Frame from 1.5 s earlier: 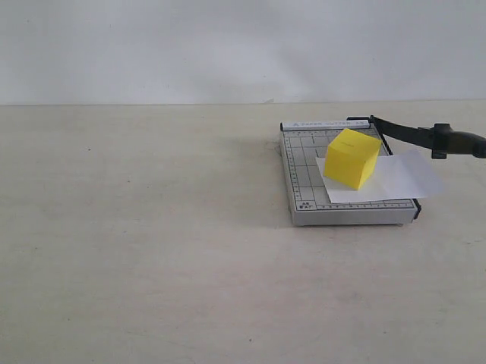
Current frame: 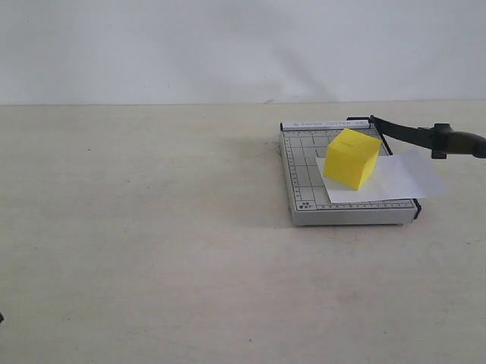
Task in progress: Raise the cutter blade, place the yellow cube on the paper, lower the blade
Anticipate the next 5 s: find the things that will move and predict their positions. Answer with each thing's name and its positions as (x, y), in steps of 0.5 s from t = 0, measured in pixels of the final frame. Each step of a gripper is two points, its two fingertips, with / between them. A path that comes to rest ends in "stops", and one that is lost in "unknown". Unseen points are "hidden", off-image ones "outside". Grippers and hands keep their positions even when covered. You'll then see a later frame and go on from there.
black cutter blade arm: (436, 139) (436, 139) (436, 139) (436, 139) (436, 139) (436, 139) (436, 139) (436, 139) (434, 149) (432, 166) (430, 174)
right gripper: outside outside outside outside outside (475, 146)/(445, 124) (472, 147)/(452, 140) (468, 147)/(457, 146) (456, 167)/(453, 161) (439, 201)/(446, 192) (434, 218)/(444, 208)

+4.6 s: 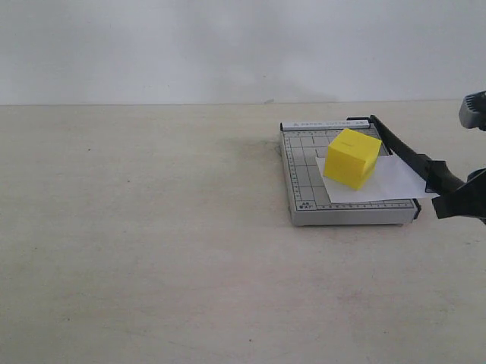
black cutter blade arm: (431, 169) (430, 176) (429, 182) (428, 187) (427, 194) (425, 199) stops
right gripper: (435, 208)/(445, 198) (433, 221)/(444, 211) (431, 234)/(443, 224) (431, 246)/(443, 236) (428, 261)/(442, 251) (425, 271)/(439, 262) (429, 271)/(440, 260) (443, 276)/(442, 256) outside outside outside

